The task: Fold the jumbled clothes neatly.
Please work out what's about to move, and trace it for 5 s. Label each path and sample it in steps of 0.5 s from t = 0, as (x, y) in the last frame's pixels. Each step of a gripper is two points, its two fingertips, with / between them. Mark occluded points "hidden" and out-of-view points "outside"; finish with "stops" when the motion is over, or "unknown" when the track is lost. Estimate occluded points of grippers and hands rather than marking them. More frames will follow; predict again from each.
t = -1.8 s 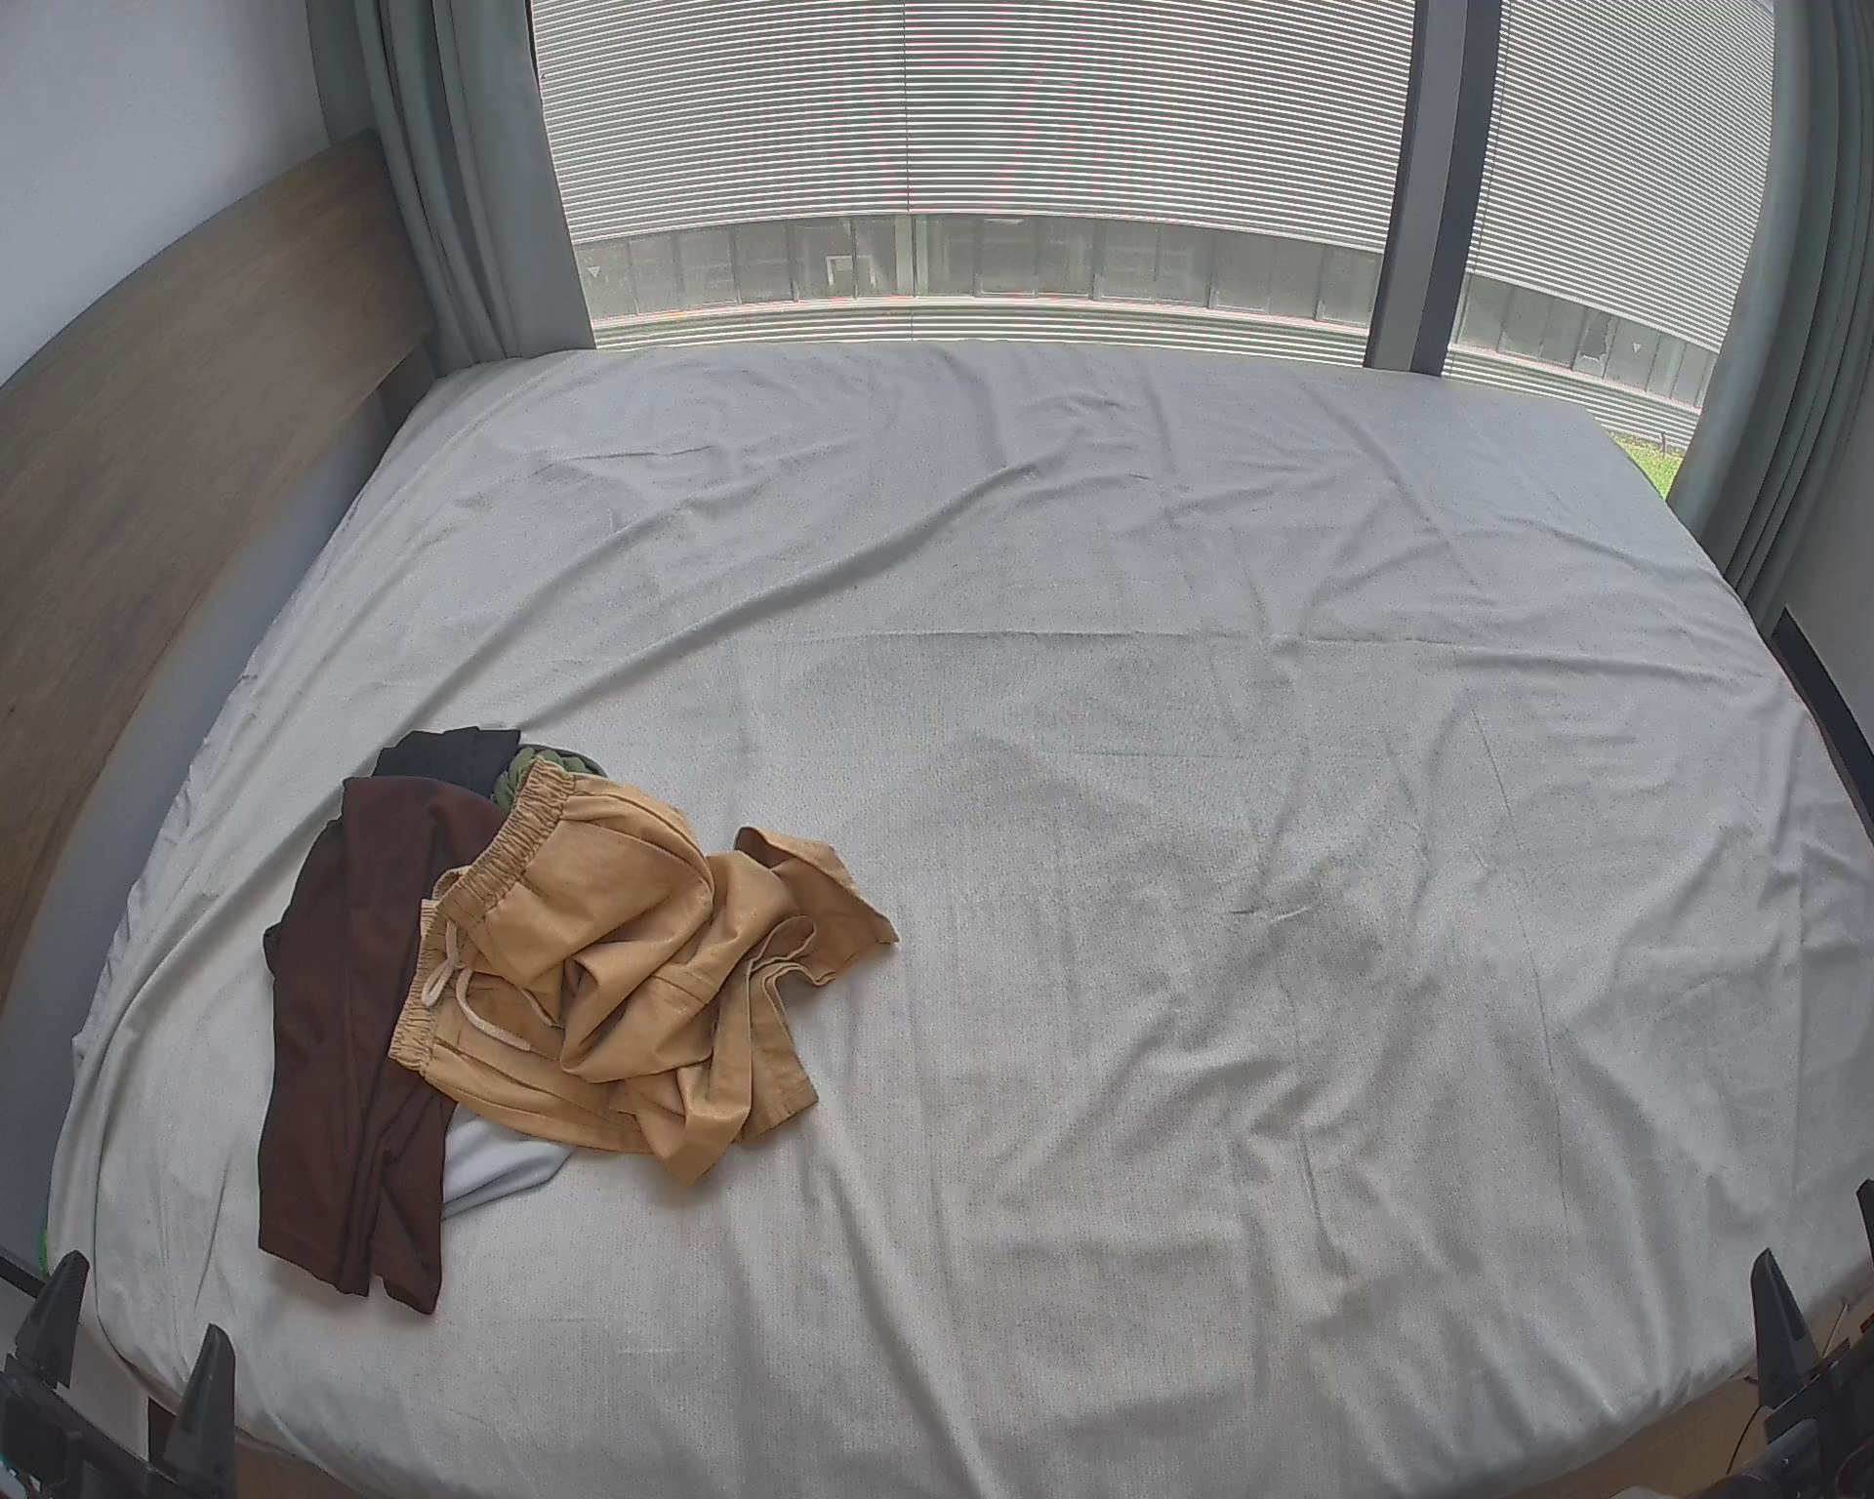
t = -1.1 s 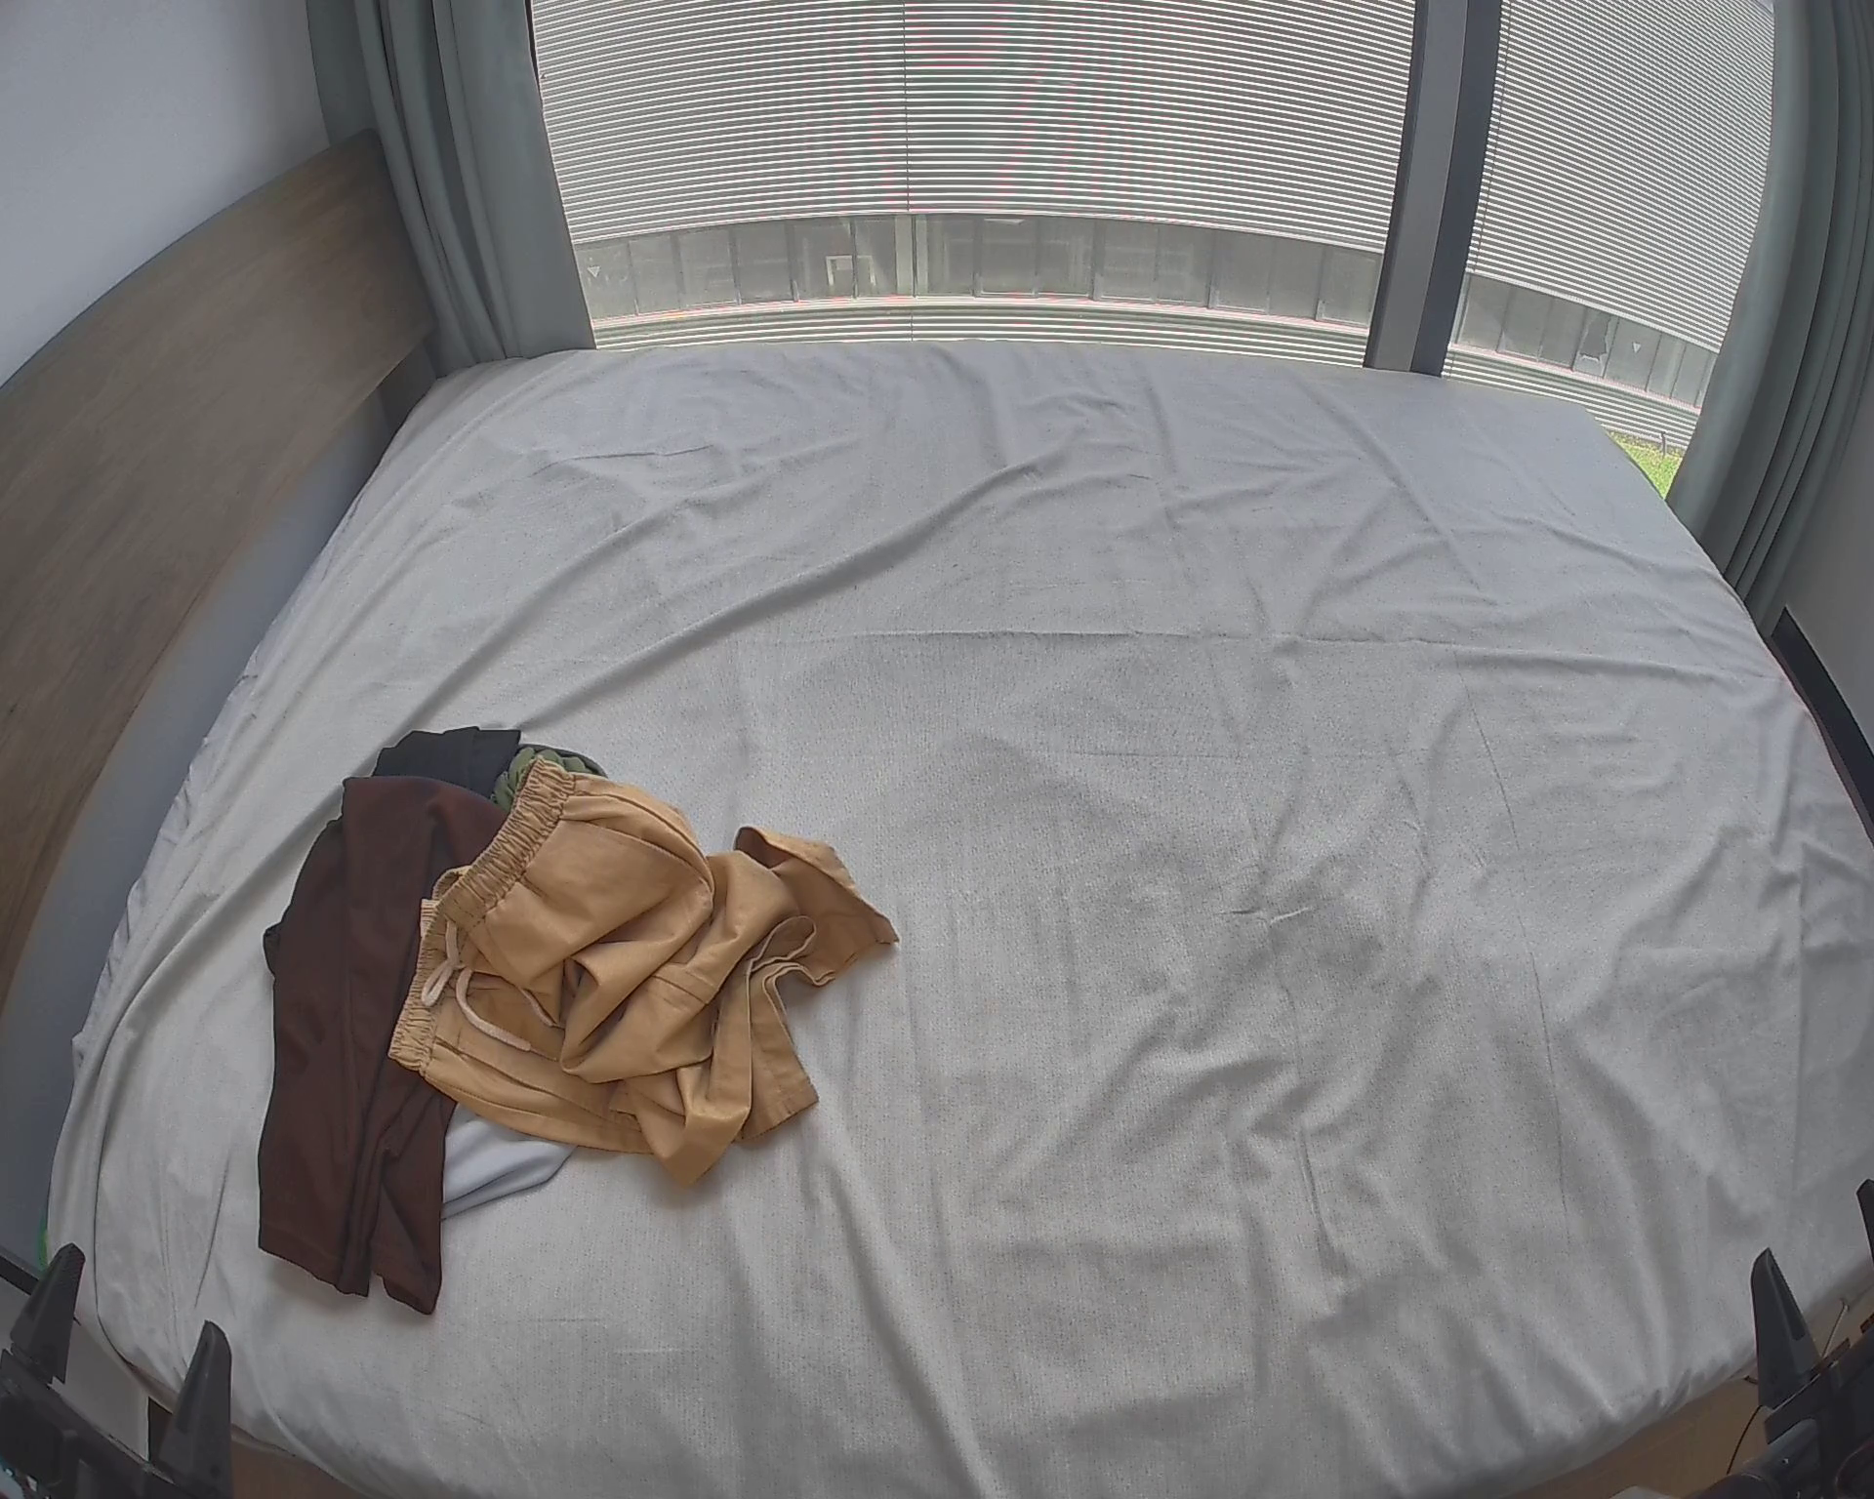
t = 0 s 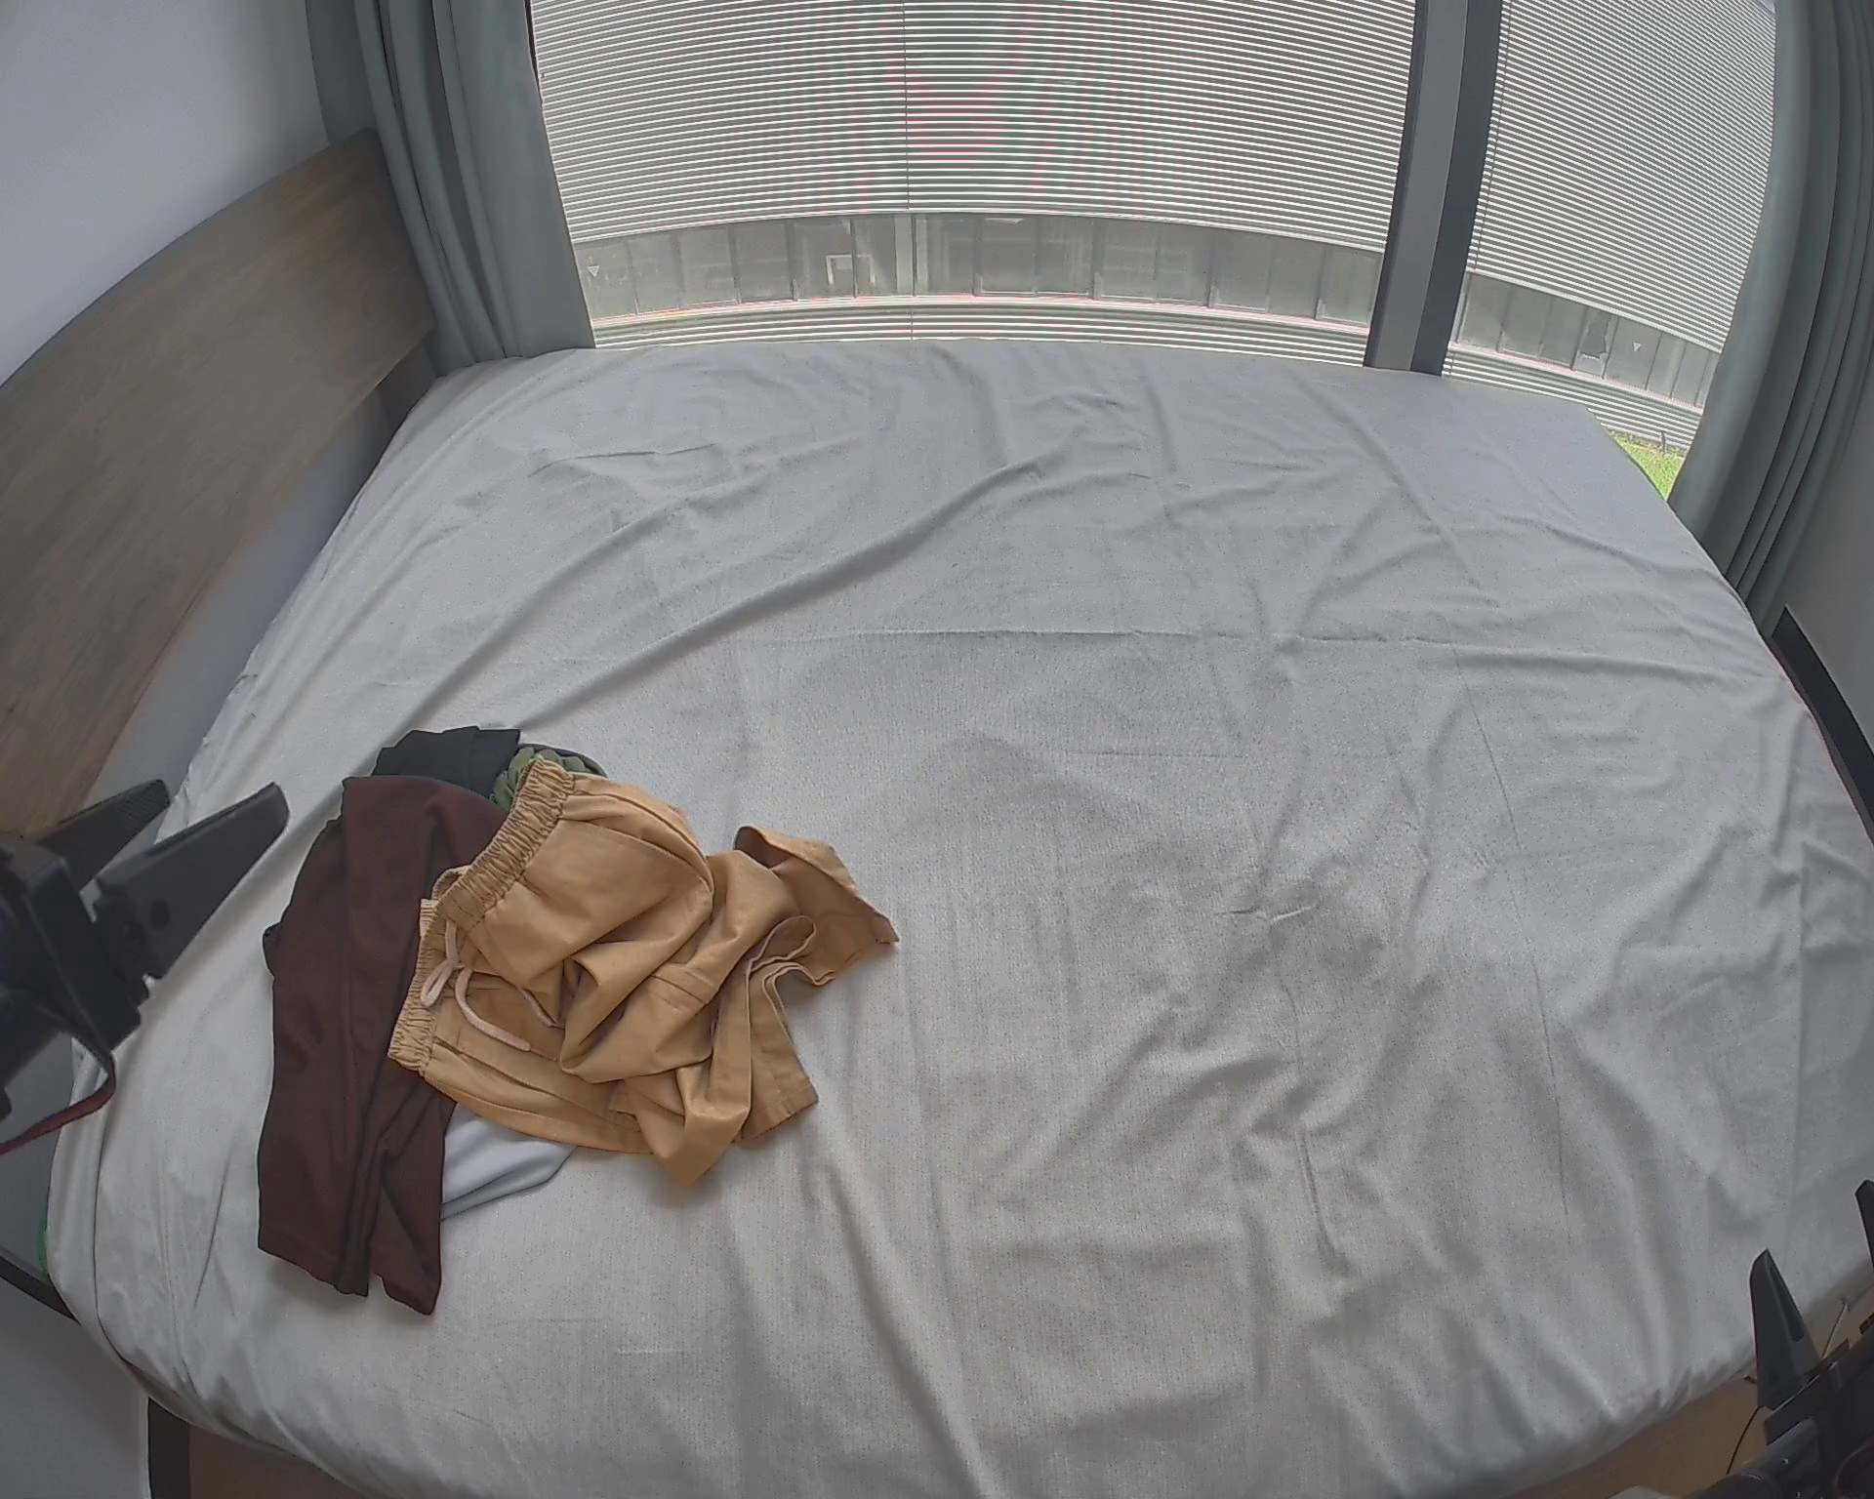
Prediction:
robot's left gripper: (155, 782)/(263, 795) (263, 774)/(386, 759) (324, 770)/(449, 749) (386, 756)/(506, 734) (427, 774)/(543, 753) (469, 794)/(579, 776) (494, 795)/(593, 778) (523, 808)/(616, 793) (542, 802)/(633, 788) (580, 801)/(619, 795) (602, 795)/(608, 794)

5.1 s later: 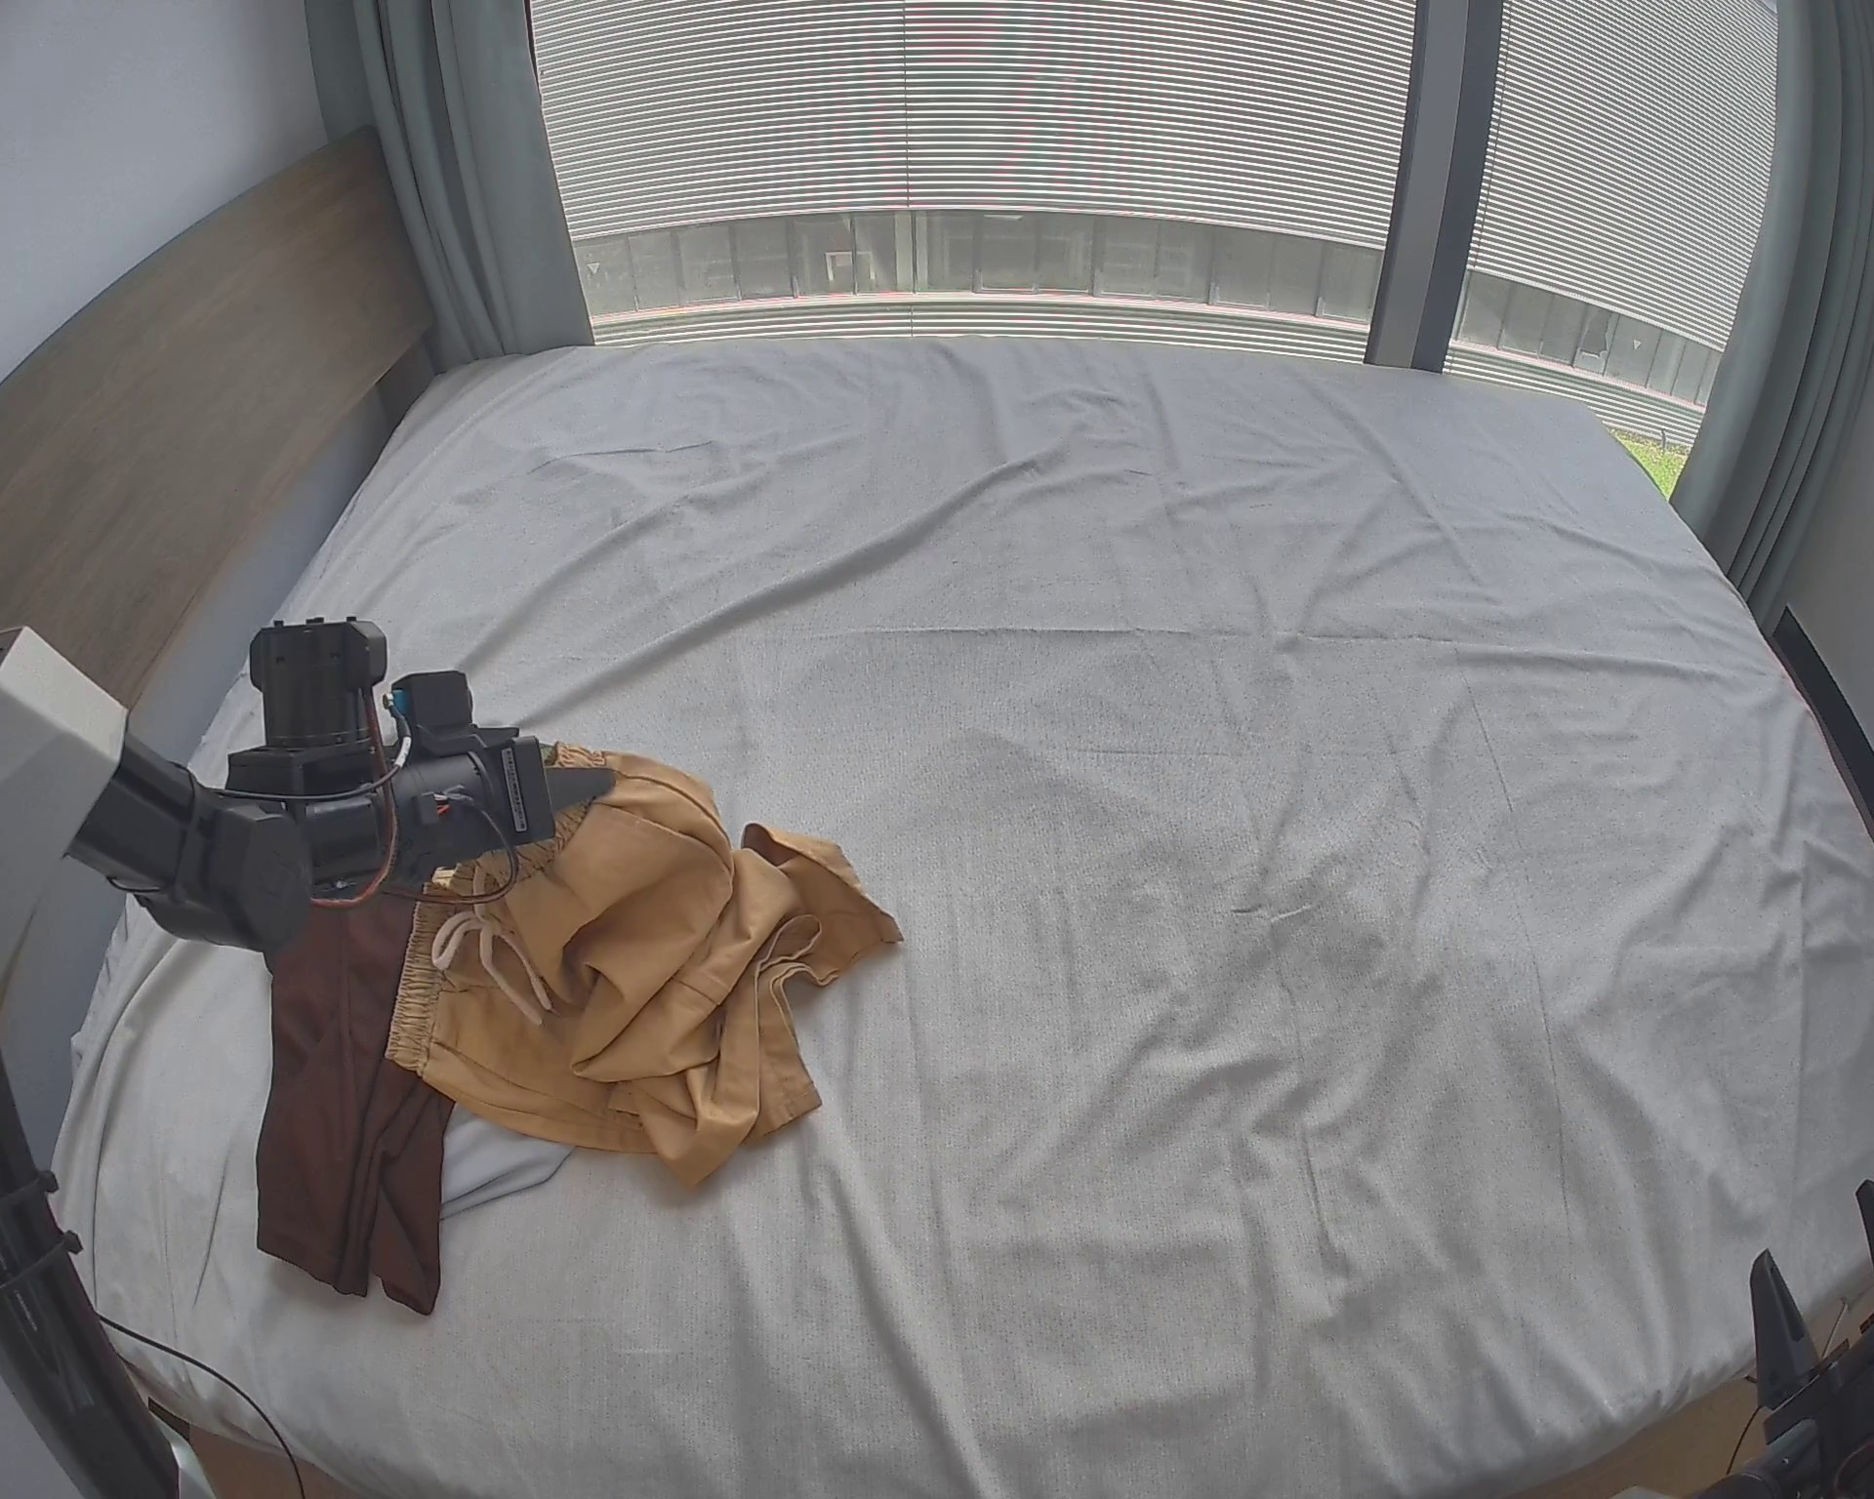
tan drawstring shorts: (632, 966) (634, 943) (641, 938) (641, 960) (676, 943) (767, 875) (992, 802) (1149, 745) (1088, 824) (974, 906) (938, 929)
robot's left gripper: (605, 778)/(610, 777) (592, 704)/(597, 703) (564, 703)/(569, 701) (556, 769)/(561, 768) (659, 688)/(665, 687) (776, 567)/(781, 563) (1010, 394)/(1018, 387) (1188, 205)/(1193, 192) (1039, 404)/(1044, 395) (874, 522)/(879, 516) (816, 576)/(821, 572)

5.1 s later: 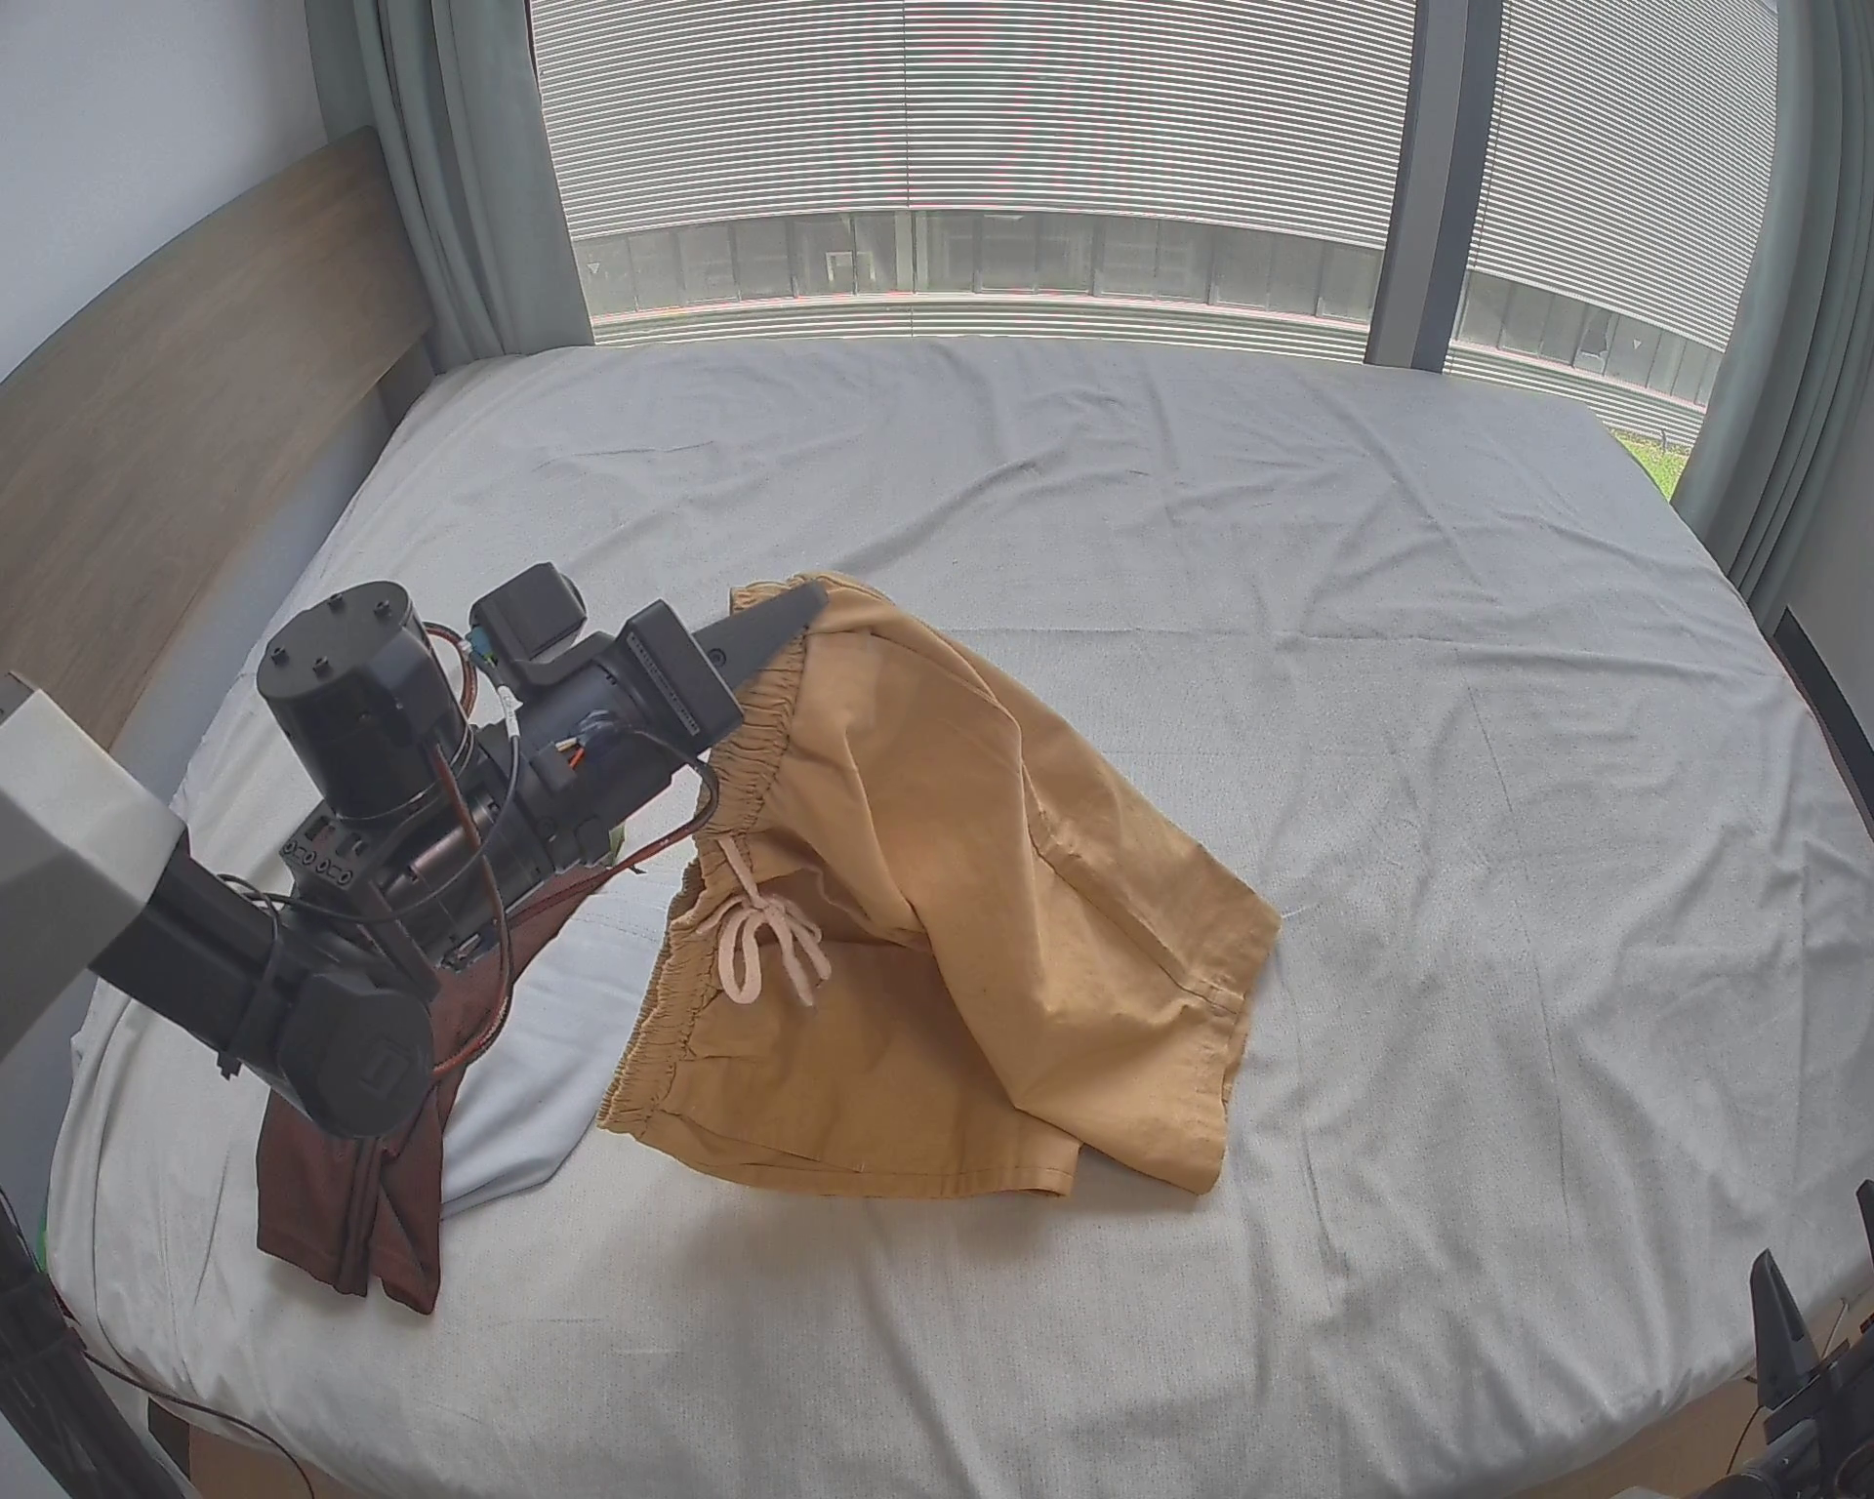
tan drawstring shorts: (931, 934) (917, 946) (914, 943) (908, 943) (900, 940) stops
robot's left gripper: (810, 593)/(814, 589) (760, 638)/(765, 634) (752, 636)/(757, 633) (734, 633)/(739, 629) (716, 625)/(720, 621) (698, 629)/(702, 625) (683, 632)/(687, 629) (688, 648)/(692, 644) (693, 657)/(697, 654) stops
robot's right gripper: (1771, 1245)/(1867, 1180) (1772, 1244)/(1868, 1179) (1872, 1158)/outside outside (1665, 694)/(1710, 713) (1476, 736)/(1547, 756) (1348, 813)/(1429, 841) (1267, 904)/(1352, 931) (1195, 961)/(1282, 990) (1164, 988)/(1251, 1017) (1148, 999)/(1233, 1028)

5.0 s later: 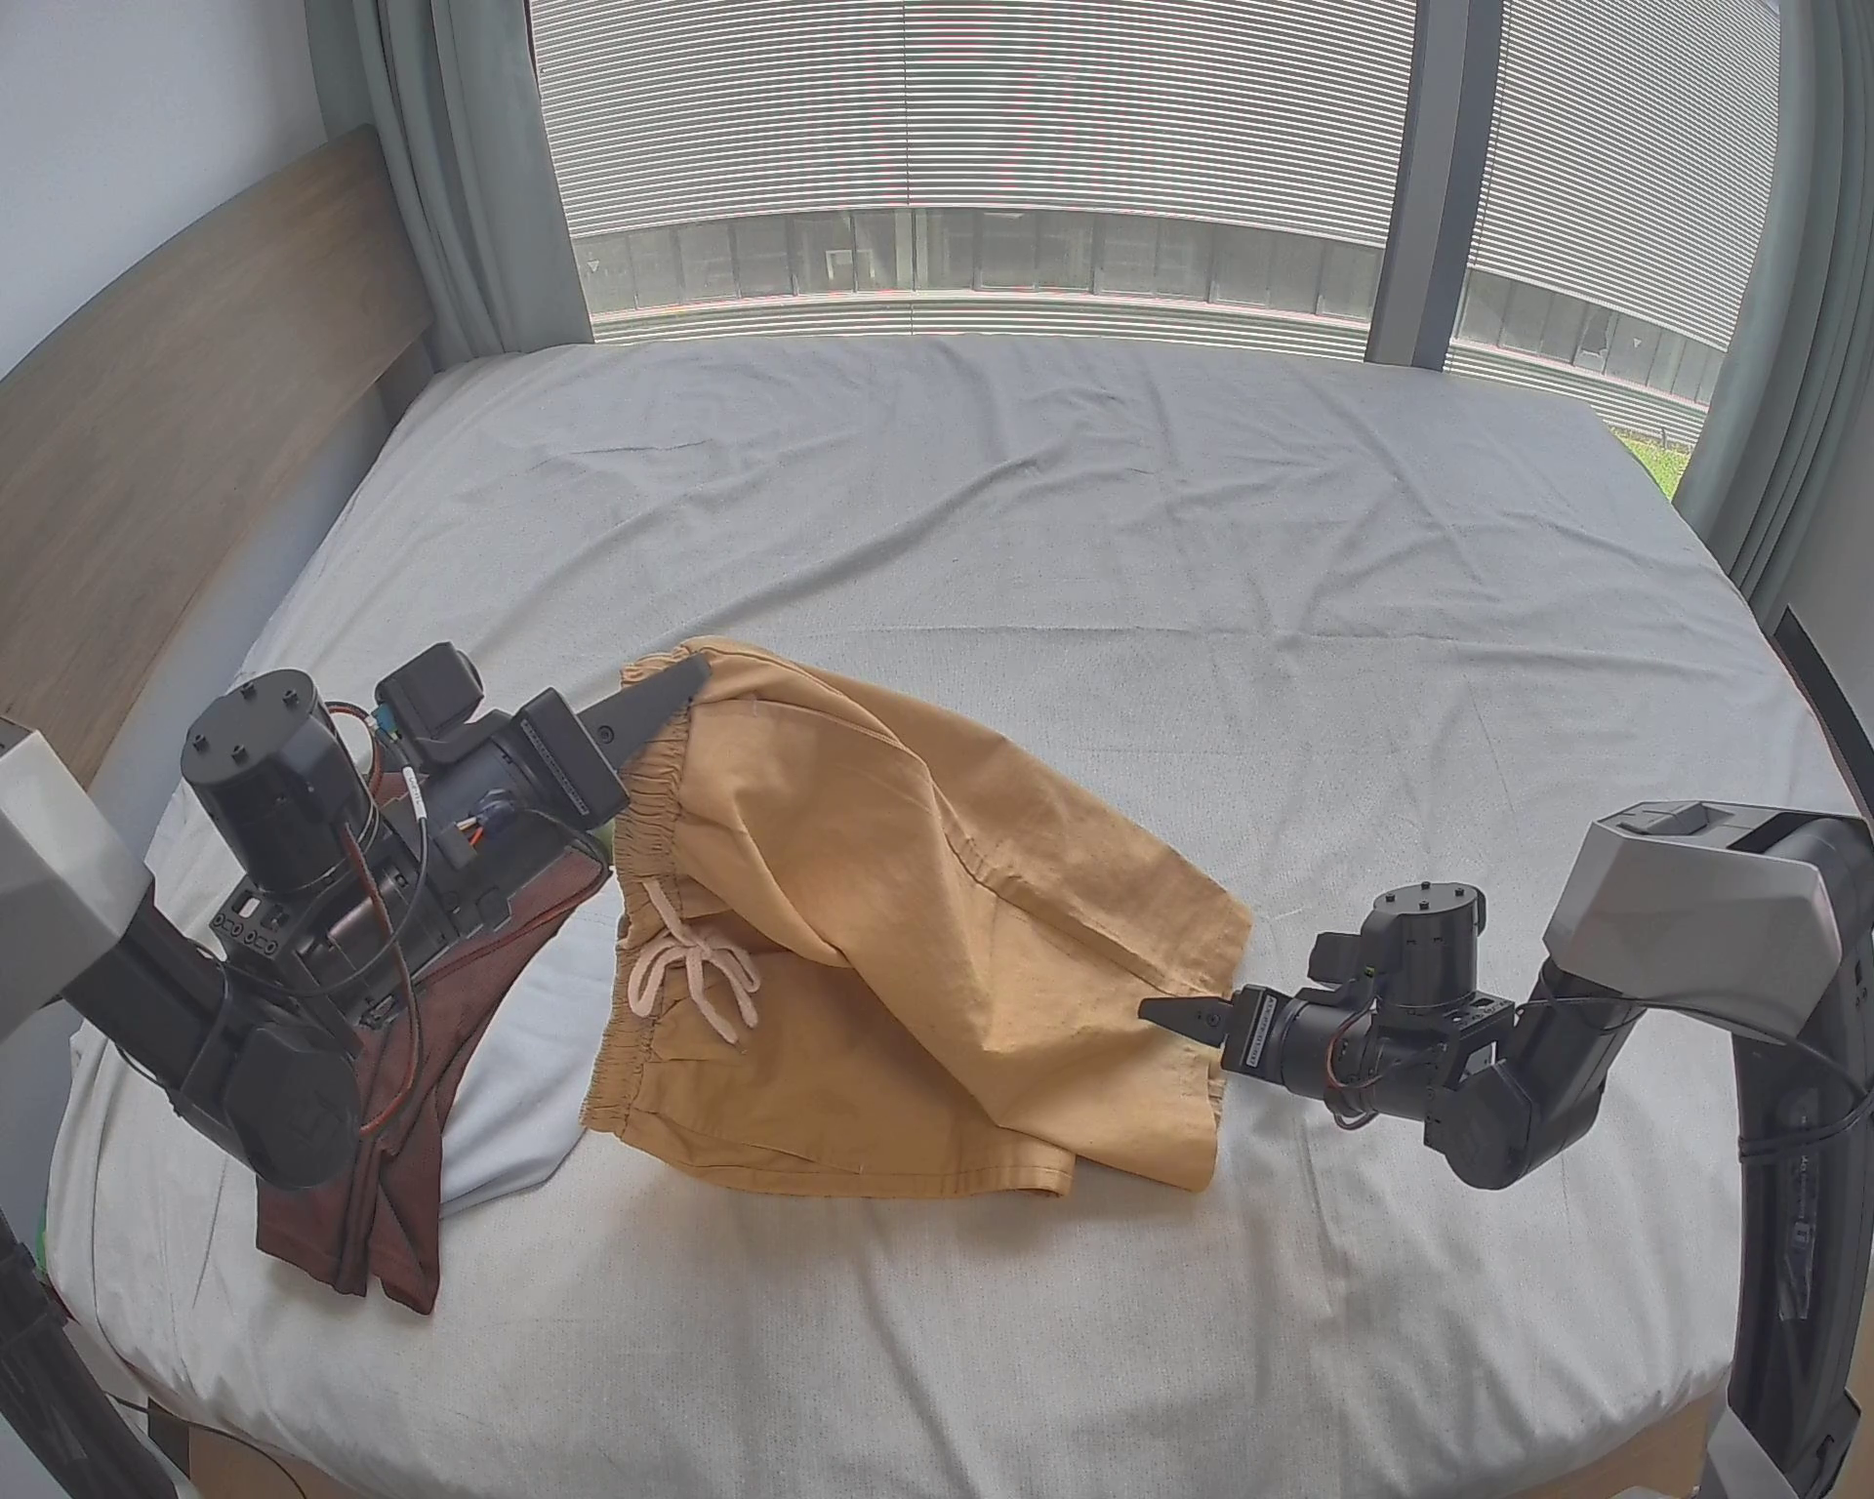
robot's right gripper: (1148, 999)/(1233, 1028) (1128, 969)/(1210, 1001) (1125, 953)/(1197, 988) (1123, 962)/(1191, 995) (1186, 979)/(1189, 981) (1197, 980)/(1200, 981) (1120, 961)/(1178, 990) (1102, 959)/(1162, 987) (1133, 984)/(1136, 985) (1173, 966)/(1176, 967) (1124, 936)/(1182, 967)

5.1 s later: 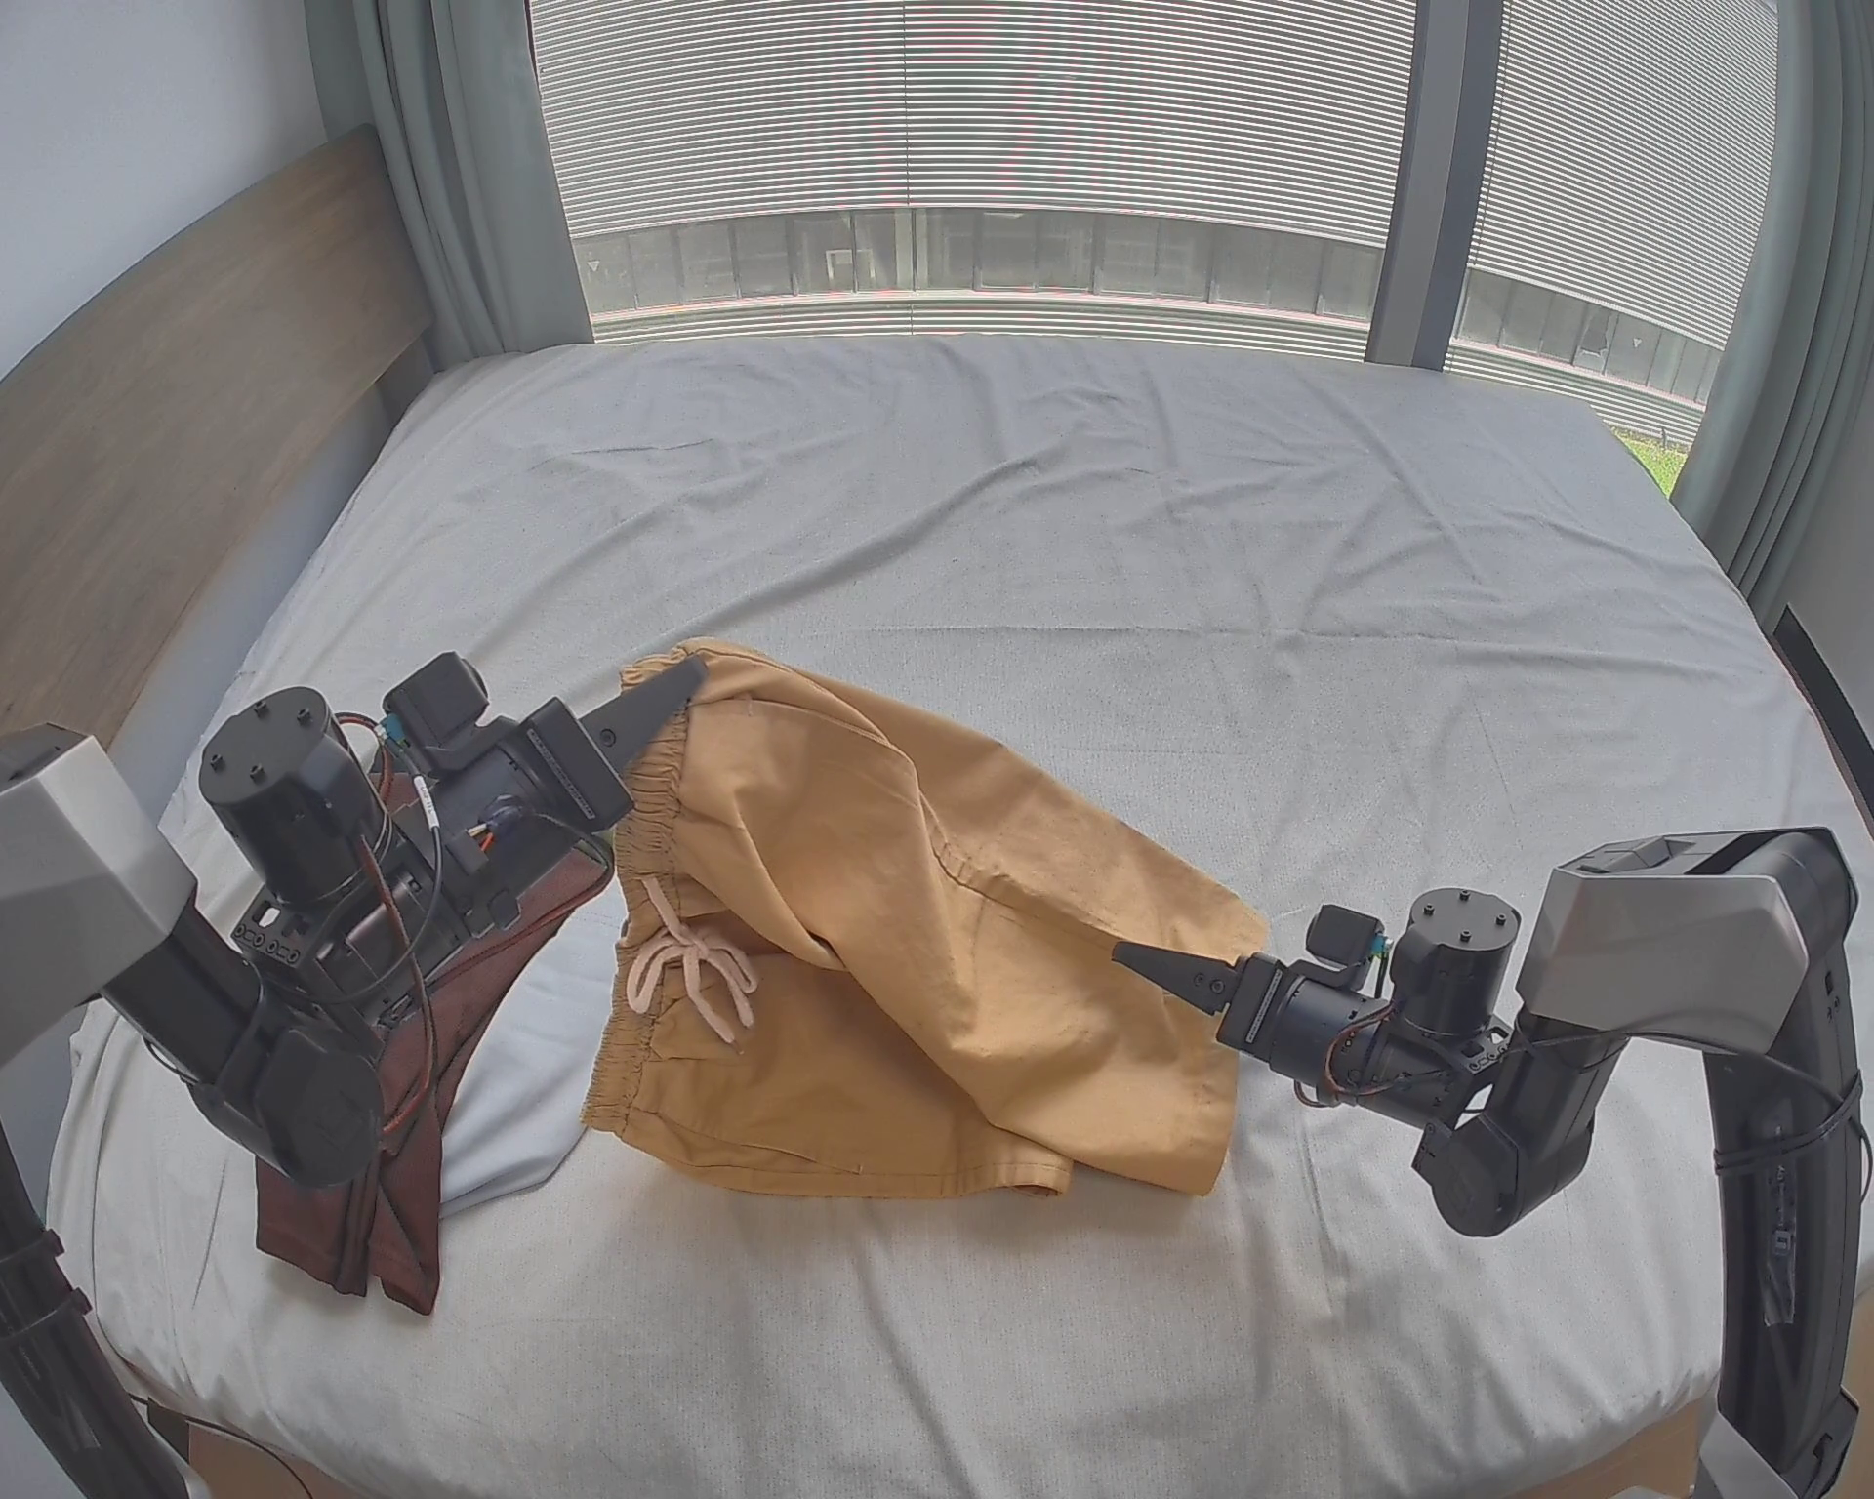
tan drawstring shorts: (899, 952) (896, 952) (899, 949) (908, 928) (925, 920) (943, 911) (957, 905) (955, 904) (958, 898) (965, 892) (960, 877)
robot's left gripper: (691, 666)/(695, 664) (691, 667)/(695, 665) (690, 665)/(694, 662) (681, 652)/(685, 649) (641, 675)/(645, 672) (624, 682)/(628, 680) (605, 689)/(609, 687) (589, 687)/(593, 685) (588, 687)/(592, 684) (586, 693)/(590, 690) (579, 675)/(583, 672)
robot's right gripper: (1122, 941)/(1180, 972) (1145, 966)/(1154, 971) (1162, 969)/(1165, 970) (1217, 880)/(1220, 882) (1300, 794)/(1302, 796) (1347, 758)/(1348, 760) (1361, 752)/(1362, 754) (1364, 750)/(1366, 752) (1374, 741)/(1376, 743) (1395, 720)/(1396, 723) (1398, 692)/(1399, 694)

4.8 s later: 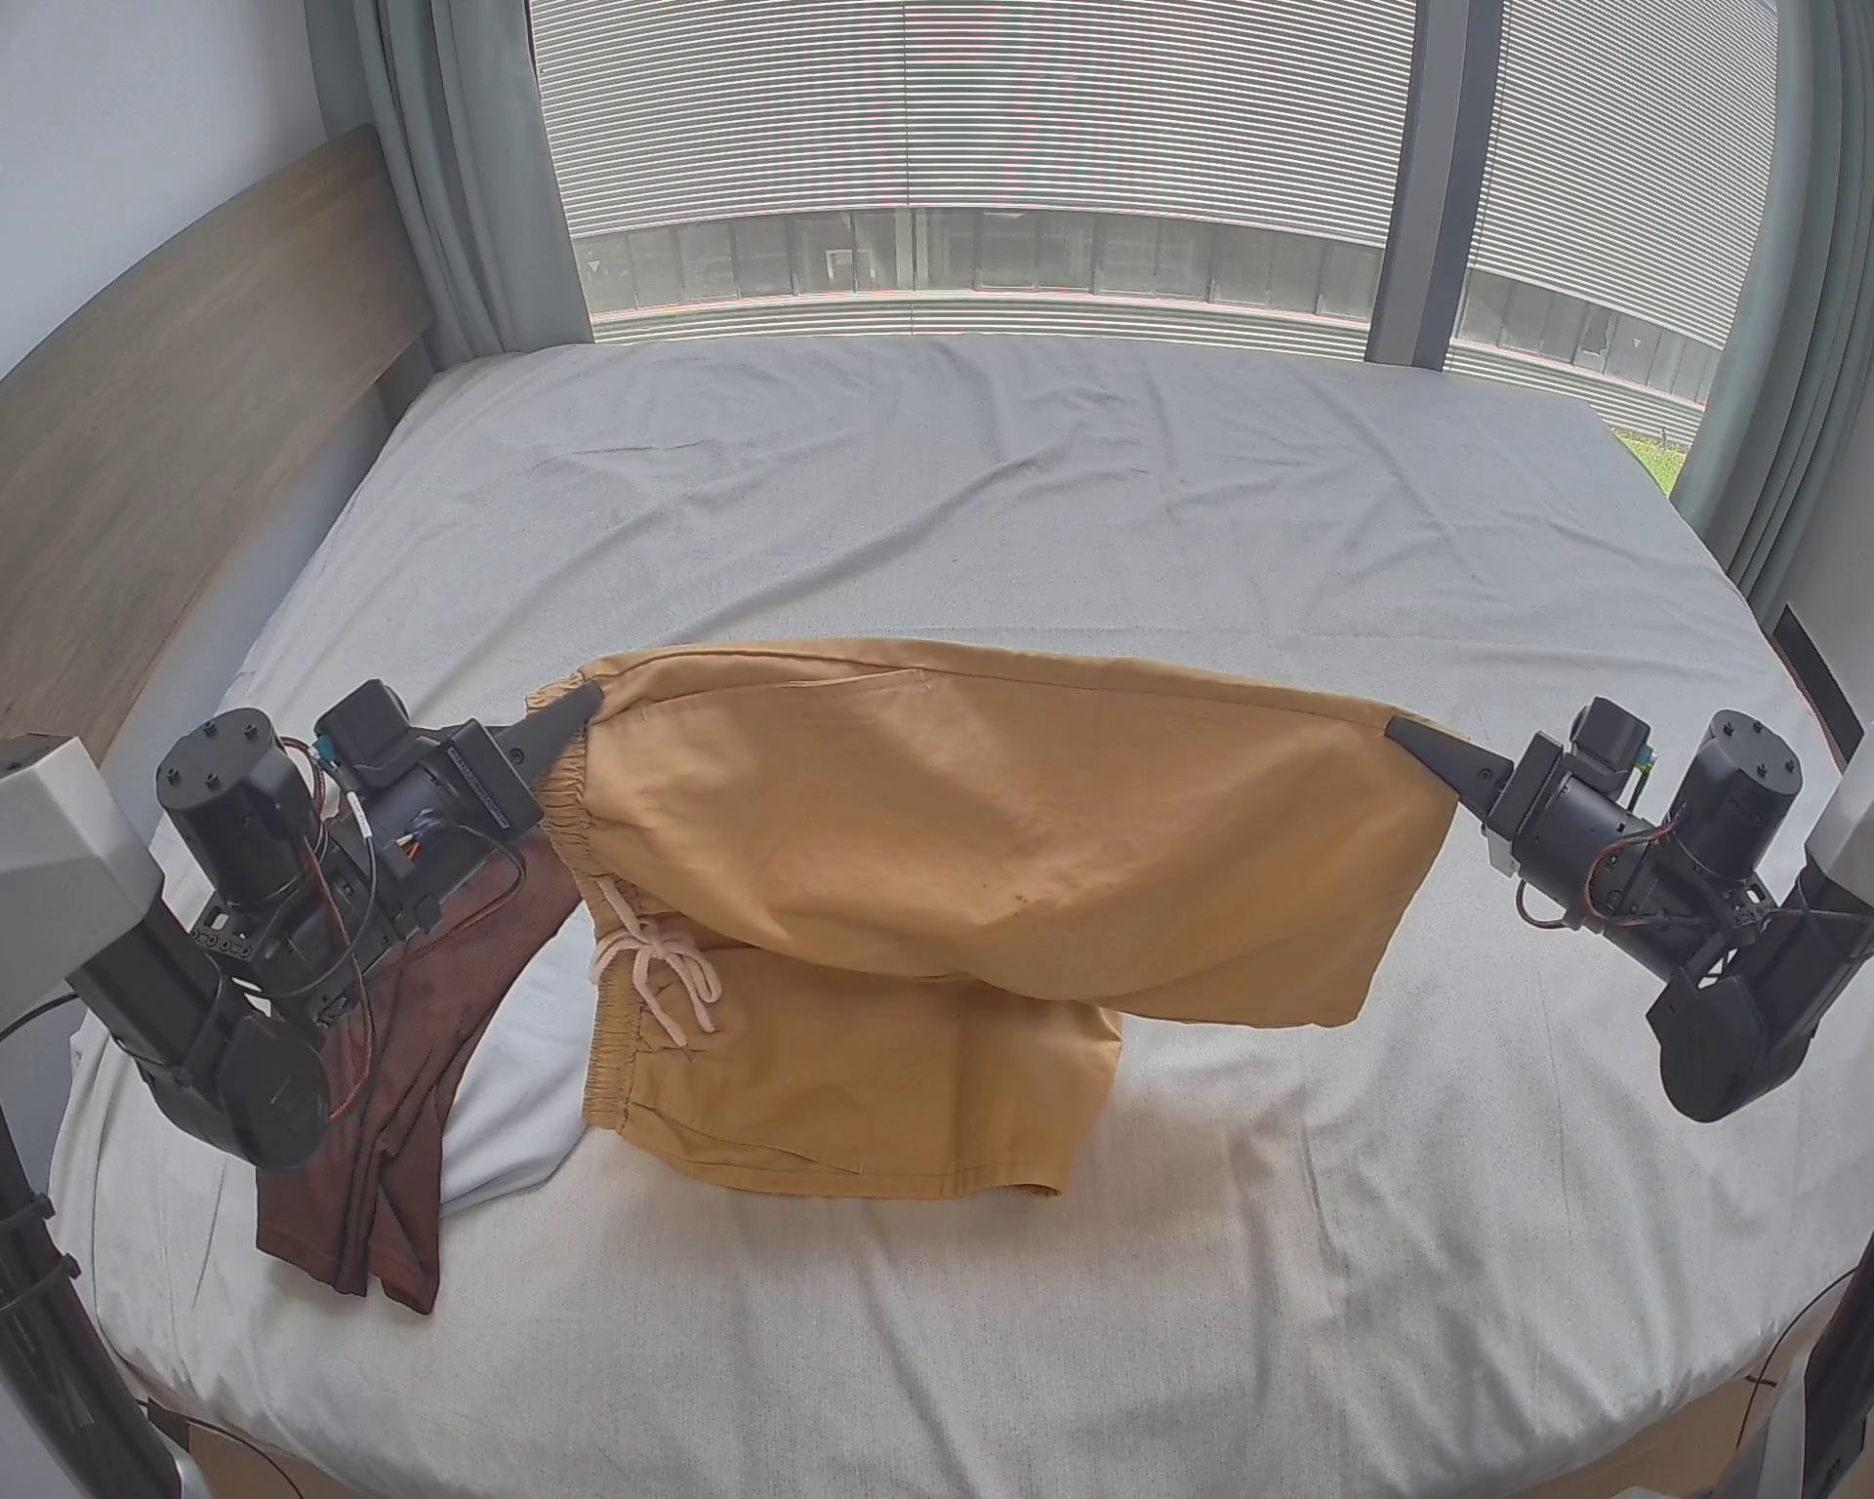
tan drawstring shorts: (966, 890) (952, 858) (946, 852) (933, 853) (921, 854) (909, 857) (903, 865) (905, 877) (894, 916) (886, 945) (884, 952)
robot's left gripper: (586, 692)/(589, 689) (547, 645)/(550, 642) (522, 654)/(526, 651) (530, 663)/(535, 659) (542, 663)/(547, 660) (557, 651)/(562, 648) (567, 639)/(570, 636) (594, 655)/(598, 652) (577, 680)/(635, 627) (574, 710)/(638, 645) (534, 802)/(612, 744)
robot's right gripper: (1398, 718)/(1399, 721) (1408, 629)/(1409, 631) (1412, 616)/(1413, 618) (1373, 627)/(1374, 629) (1349, 611)/(1350, 613) (1307, 592)/(1309, 595) (1268, 605)/(1270, 608) (1251, 617)/(1253, 618) (1220, 600)/(1254, 628) (1217, 689)/(1270, 716) (1185, 857)/(1247, 872)

